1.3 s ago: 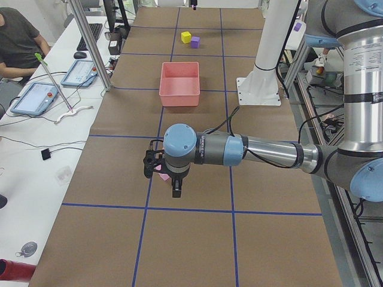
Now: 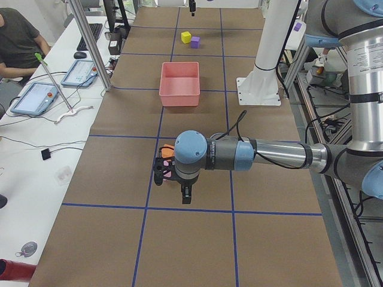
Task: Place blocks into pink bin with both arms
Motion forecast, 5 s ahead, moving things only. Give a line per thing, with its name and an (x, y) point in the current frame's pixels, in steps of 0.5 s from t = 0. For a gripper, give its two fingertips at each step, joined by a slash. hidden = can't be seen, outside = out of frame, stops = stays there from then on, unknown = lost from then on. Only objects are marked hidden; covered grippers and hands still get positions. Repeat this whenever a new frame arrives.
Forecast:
purple block: (195, 42) (195, 42) (195, 42) (195, 42) (194, 42) (193, 42) (191, 54) (187, 68) (189, 74) (191, 81) (191, 82)
robot's left gripper: (185, 198)/(185, 176) (185, 199)/(185, 176) (185, 199)/(185, 176) (186, 199)/(186, 177) (186, 199)/(186, 177) (183, 193)/(184, 171) (177, 174)/(179, 155) (172, 171)/(174, 153) (165, 173)/(163, 156) (164, 173)/(159, 159) (164, 177)/(158, 163)
robot's right gripper: (193, 16)/(191, 12) (193, 30)/(194, 26) (195, 38)/(197, 33) (195, 41)/(197, 36) (194, 43)/(196, 38) (193, 42)/(195, 39) (185, 51)/(188, 48) (186, 68)/(189, 64) (189, 73)/(192, 69) (189, 74)/(193, 69) (185, 69)/(190, 64)

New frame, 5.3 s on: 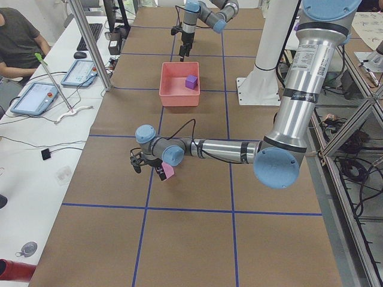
pink block: (165, 171) (162, 150) (159, 128) (163, 100) (170, 83) (175, 85) (180, 86) (182, 87) (182, 88) stops
robot's left gripper: (164, 179)/(158, 166) (163, 177)/(159, 168) (160, 150)/(156, 142) (159, 100)/(154, 94) (172, 85)/(168, 81) (179, 87)/(176, 83) (180, 90)/(177, 85) (180, 92)/(177, 87) (181, 93)/(178, 88) (182, 93)/(177, 86) (182, 92)/(177, 84)
robot's right gripper: (182, 62)/(187, 57) (176, 46)/(182, 42) (177, 38)/(180, 32) (178, 32)/(179, 25) (178, 32)/(178, 24) (180, 35)/(178, 28) (183, 39)/(181, 33) (185, 39)/(181, 33) (186, 38)/(182, 32) (186, 37)/(181, 31) (188, 36)/(184, 30)

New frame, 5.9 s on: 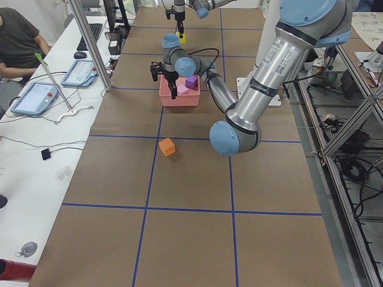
yellow block: (181, 37) (182, 50) (183, 63) (181, 70) (176, 73) (172, 75) stops
orange block: (167, 146) (167, 146) (167, 146) (167, 146) (167, 146) (167, 146) (168, 115) (169, 78) (174, 66) (180, 64) (183, 67)
robot's left gripper: (174, 100)/(171, 89) (177, 131)/(177, 119) (178, 146)/(177, 133) (172, 146)/(169, 135) (169, 149)/(166, 137) (168, 153)/(164, 142) (169, 132)/(165, 124) (169, 82)/(163, 75) (180, 64)/(175, 58) (184, 68)/(179, 63) (186, 71)/(182, 66)
robot's right gripper: (181, 38)/(180, 34) (177, 48)/(177, 45) (183, 65)/(184, 61) (183, 71)/(184, 67) (183, 70)/(183, 63) (179, 57)/(181, 51) (179, 44)/(181, 38) (182, 40)/(183, 34) (183, 35)/(183, 29) stops

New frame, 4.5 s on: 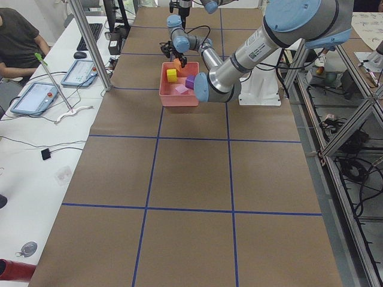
orange block: (180, 64) (182, 66) (185, 69) (185, 73) (184, 76) hidden hidden hidden (184, 76) stops
robot's left gripper: (184, 68)/(179, 62) (186, 71)/(182, 65) (189, 72)/(184, 67) (188, 71)/(182, 63) (183, 72)/(176, 62) (179, 103)/(177, 90) (166, 146)/(172, 132) (165, 179)/(171, 160) (166, 187)/(171, 168) (170, 187)/(175, 167) (172, 183)/(177, 163)
robot's right gripper: (182, 34)/(182, 27) (182, 33)/(182, 26) (182, 32)/(182, 26) (181, 32)/(181, 25) (178, 28)/(178, 21) (177, 18)/(176, 12) (180, 14)/(180, 10) (183, 13)/(183, 9) stops

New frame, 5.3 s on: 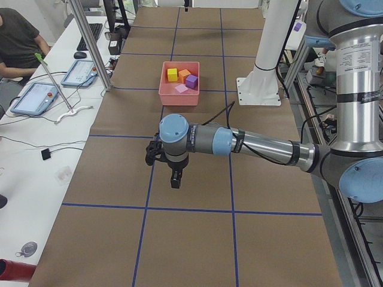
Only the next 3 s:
robot's left gripper: (177, 185)/(181, 165) (185, 198)/(188, 177) (186, 206)/(190, 185) stops

